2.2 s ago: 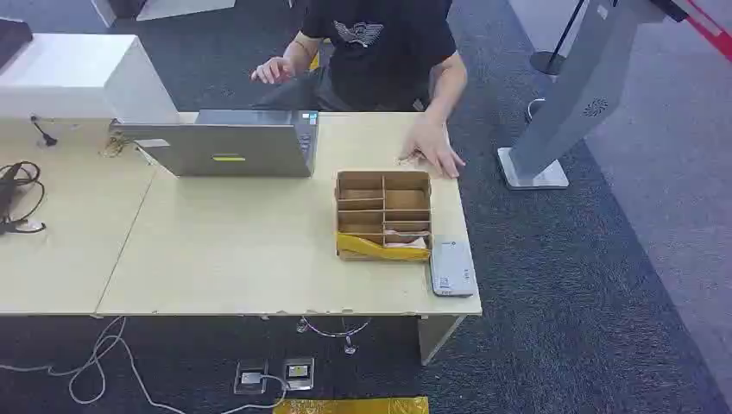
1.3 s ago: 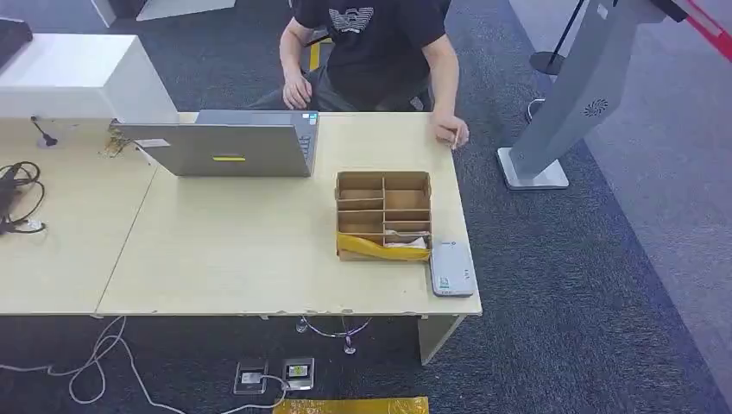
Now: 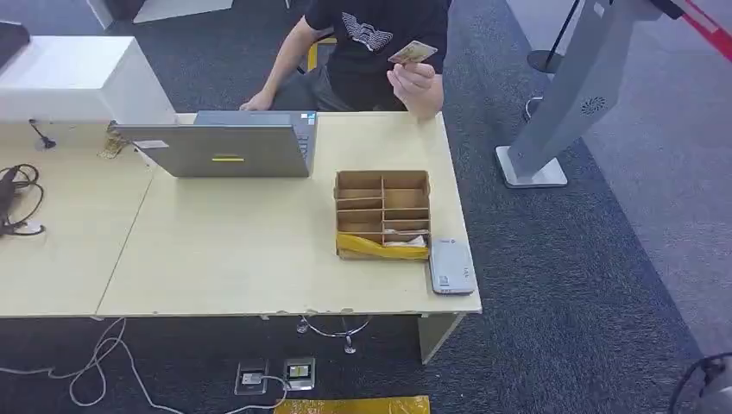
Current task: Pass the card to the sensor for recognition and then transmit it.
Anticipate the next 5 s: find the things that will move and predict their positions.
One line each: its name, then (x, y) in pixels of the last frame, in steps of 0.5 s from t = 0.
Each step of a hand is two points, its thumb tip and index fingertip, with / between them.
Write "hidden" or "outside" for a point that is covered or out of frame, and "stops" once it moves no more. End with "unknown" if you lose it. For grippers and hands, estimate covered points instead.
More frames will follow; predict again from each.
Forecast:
pale printed card: (413, 54) (414, 62) (441, 77) hidden hidden hidden (385, 85) (373, 97) (405, 100) (443, 111) (465, 134)
five-fingered robot hand: outside outside (544, 151)/(591, 112) (492, 165)/(527, 113) (483, 164)/(514, 112) (483, 159)/(512, 111) (488, 147)/(517, 98) (487, 133)/(513, 72) (470, 126)/(477, 61) (457, 130)/(452, 63) (459, 140)/(459, 78)
human hand on the left: (264, 112)/(247, 114) (276, 113)/(258, 116) (284, 113)/(265, 117) (286, 113)/(270, 119) stops
human hand on the right: (398, 67)/(407, 64) (401, 74)/(411, 73) (425, 79)/(435, 87) (463, 127)/(475, 138) (473, 144)/(484, 153) (476, 149)/(486, 158) (414, 96)/(414, 103) (388, 94)/(386, 100) (411, 95)/(407, 102) (438, 104)/(440, 111) (452, 122)/(465, 128)

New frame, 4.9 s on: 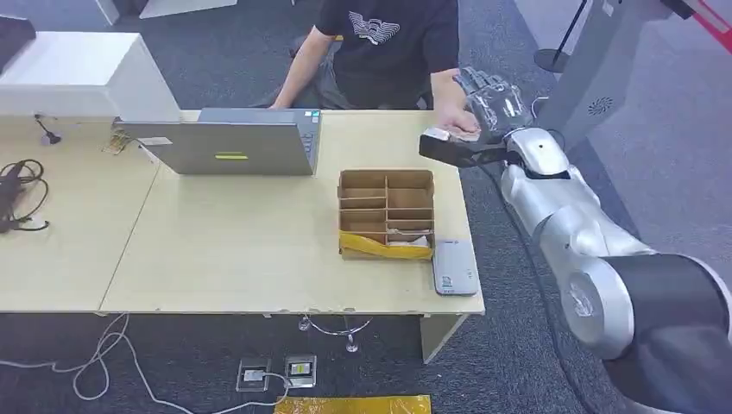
pale printed card: (463, 135) (473, 128) (482, 122) hidden hidden (514, 232) (477, 253) (460, 275) (457, 282) (446, 277) (441, 273)
five-fingered robot hand: (456, 142)/(455, 75) (472, 134)/(472, 86) (488, 126)/(490, 97) outside outside (526, 237)/(531, 214) (483, 260)/(486, 236) (467, 281)/(459, 262) (463, 284)/(455, 267) (451, 281)/(444, 264) (448, 275)/(441, 258)
human hand on the right: (455, 123)/(470, 129) (439, 117)/(446, 123) (423, 110)/(422, 117) (393, 105)/(391, 113) (355, 101)/(354, 111) (350, 103)/(351, 114) stops

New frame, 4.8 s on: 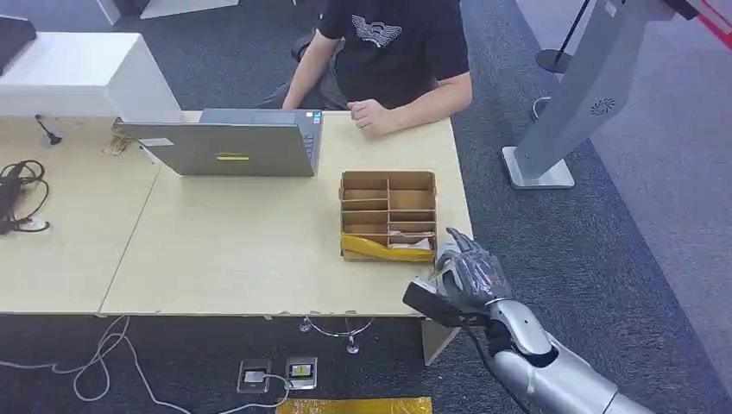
pale printed card: (438, 274) (445, 271) (453, 267) (460, 263) (472, 267) (480, 273) (484, 261) (490, 193) (467, 167) (467, 167) (429, 137)
five-fingered robot hand: (445, 277)/(438, 260) (453, 272)/(446, 256) (460, 267)/(455, 252) (468, 262)/(463, 248) (477, 270)/(475, 257) (484, 279)/(483, 266) (489, 266)/(487, 254) (495, 201)/(493, 187) (469, 176)/(468, 160) (470, 182)/(470, 159) (468, 197)/(474, 152)
human hand on the right: (350, 104)/(351, 114) (350, 104)/(351, 114) (350, 104)/(350, 114) (350, 104)/(350, 114) (349, 104)/(350, 114) (349, 104)/(350, 114) (351, 104)/(352, 114) (374, 105)/(378, 122) (441, 121)/(449, 160) (457, 143)/(456, 168) (433, 127)/(426, 141)

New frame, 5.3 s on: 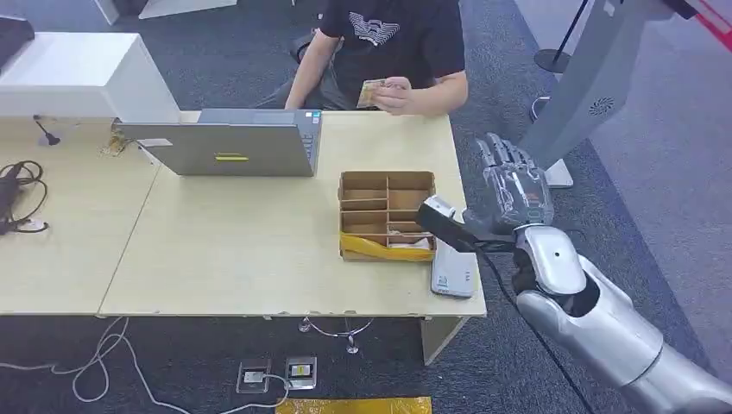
pale printed card: (373, 93) (351, 126) (349, 133) (359, 131) stops
golden brown card: (407, 233) (407, 233) (407, 233) (407, 233) (407, 233) (407, 233) (407, 233) (411, 231) (415, 229) (415, 215) (418, 158)
five-fingered robot hand: (465, 214)/(478, 141) (450, 250)/(454, 176) (426, 269)/(430, 194) (409, 270)/(409, 200) (407, 266)/(406, 199) (404, 262)/(403, 198) (401, 258)/(400, 197) (412, 247)/(412, 206) (422, 237)/(424, 216) (421, 222)/(423, 201) (428, 161)/(425, 137)
human hand on the right: (383, 84)/(376, 93) (347, 118)/(347, 128) (342, 130)/(347, 139) (349, 128)/(348, 137) (349, 126)/(348, 136) (349, 125)/(349, 135) (349, 125)/(349, 135) (349, 125)/(349, 135) (349, 125)/(349, 135) (349, 122)/(349, 133) (360, 109)/(365, 122)

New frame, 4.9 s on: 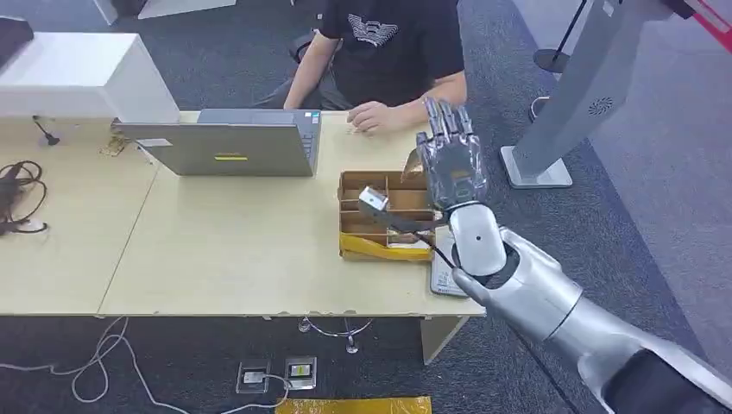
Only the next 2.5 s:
golden brown card: (413, 164) (437, 134) (452, 140) (402, 97) (356, 114) (349, 118)
five-fingered robot hand: (422, 167)/(420, 143) (453, 140)/(448, 112) (462, 154)/(469, 114) (468, 150)/(481, 94) (494, 171)/(519, 96) (575, 193)/(607, 120)
human hand on the right: (350, 113)/(351, 123) (403, 94)/(420, 114) (445, 127)/(447, 144) (410, 96)/(400, 105) (348, 102)/(353, 112) (341, 109)/(343, 122)

